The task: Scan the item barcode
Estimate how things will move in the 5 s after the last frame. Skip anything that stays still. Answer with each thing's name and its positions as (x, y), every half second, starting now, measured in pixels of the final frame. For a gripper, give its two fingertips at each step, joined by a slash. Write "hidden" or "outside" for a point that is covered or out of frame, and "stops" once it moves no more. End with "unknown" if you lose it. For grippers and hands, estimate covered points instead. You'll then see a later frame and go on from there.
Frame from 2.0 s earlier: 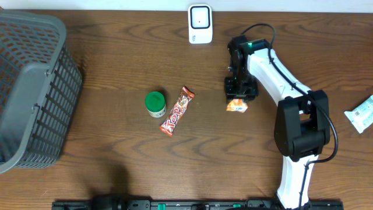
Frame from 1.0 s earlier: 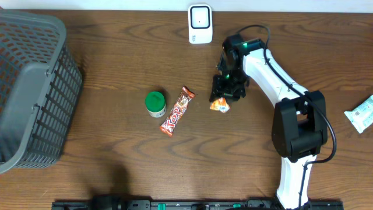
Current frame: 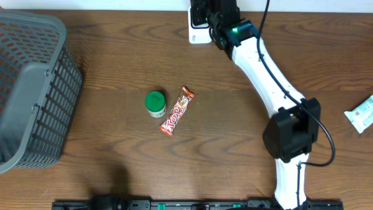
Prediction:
small orange packet: hidden (196, 1) hidden hidden hidden (344, 101) stops
robot's right gripper: outside (193, 2)/(201, 1) (196, 12)/(205, 11) (292, 1)/(305, 1) (355, 75)/(364, 79) (338, 81)/(361, 98) (289, 21)/(315, 32) (160, 83)/(187, 69) (136, 101)/(159, 80) (136, 95)/(159, 78) (136, 109)/(158, 94)

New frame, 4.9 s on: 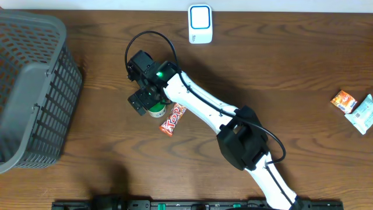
white jar with green lid: (156, 104) (156, 104) (158, 106) (160, 109) (176, 102) (199, 95) (217, 90) (214, 92) (212, 94) stops
robot's right gripper: (136, 108)/(158, 93) (141, 113)/(164, 101) (146, 109)/(163, 100) (151, 111)/(166, 104) (166, 96)/(182, 90) (206, 77)/(223, 74) (208, 91)/(224, 89) (200, 98)/(226, 98) (200, 93)/(221, 99) (199, 92)/(223, 100) (202, 94)/(218, 99)

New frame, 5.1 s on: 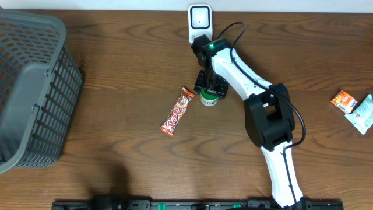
white jar with green lid: (210, 94) (210, 100) (211, 106) (211, 110) (203, 106) (186, 95) hidden hidden hidden hidden hidden
robot's right gripper: (202, 94)/(218, 99) (200, 96)/(216, 100) (198, 106)/(214, 112) (199, 112)/(214, 120) (192, 106)/(205, 114) (153, 85)/(160, 94) (150, 52)/(169, 46) outside outside (193, 6)/(210, 4) (197, 9)/(214, 5)

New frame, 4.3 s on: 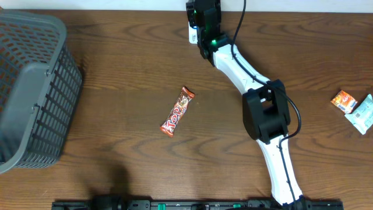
small orange packet: (344, 101) (344, 101) (344, 101) (344, 101) (344, 101) hidden (361, 118) stops
white jar with green lid: hidden hidden hidden (273, 35) (317, 80) (336, 93) (343, 97) stops
pale teal wipes pack: (363, 114) (363, 114) (363, 114) (363, 114) (363, 114) hidden hidden (372, 134) stops
robot's right gripper: (193, 1)/outside (194, 7)/(211, 4) (205, 13)/(220, 7) (275, 39)/(288, 30) (314, 83)/(331, 87) (331, 90)/(351, 109) (371, 19)/outside (214, 51)/(244, 46) (170, 110)/(192, 92) (162, 137)/(179, 115) (162, 137)/(179, 116)

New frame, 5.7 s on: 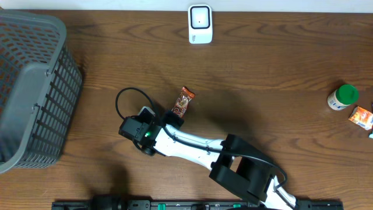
red Top candy bar: (177, 111) (167, 105) (157, 100) (156, 102) (166, 114) (180, 116) (182, 111) (182, 111) (182, 111) (183, 111) (187, 110)
robot's right gripper: (162, 135)/(176, 117) (183, 118)/(183, 118) (165, 126)/(166, 125) (156, 122)/(157, 122) (174, 121)/(174, 121) (189, 123)/(189, 123) (205, 114)/(216, 114) (203, 114)/(203, 114) (188, 115)/(188, 115) (186, 124)/(186, 124) (186, 109)/(186, 109)

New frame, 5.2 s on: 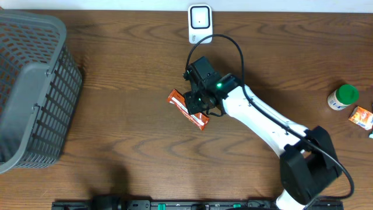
red Top candy bar: (188, 110) (189, 111) (191, 113) (192, 115) (194, 116) (194, 116) (194, 116) (194, 118) (196, 120) (198, 123) (199, 124)
robot's right gripper: (191, 104)/(191, 104) (197, 114)/(197, 114) (198, 111)/(198, 111) (199, 125)/(199, 125) (197, 114)/(197, 114) (206, 130)/(206, 130) (192, 104)/(192, 104) (197, 121)/(197, 121) (182, 99)/(182, 99) (187, 115)/(187, 115) (180, 101)/(180, 101)

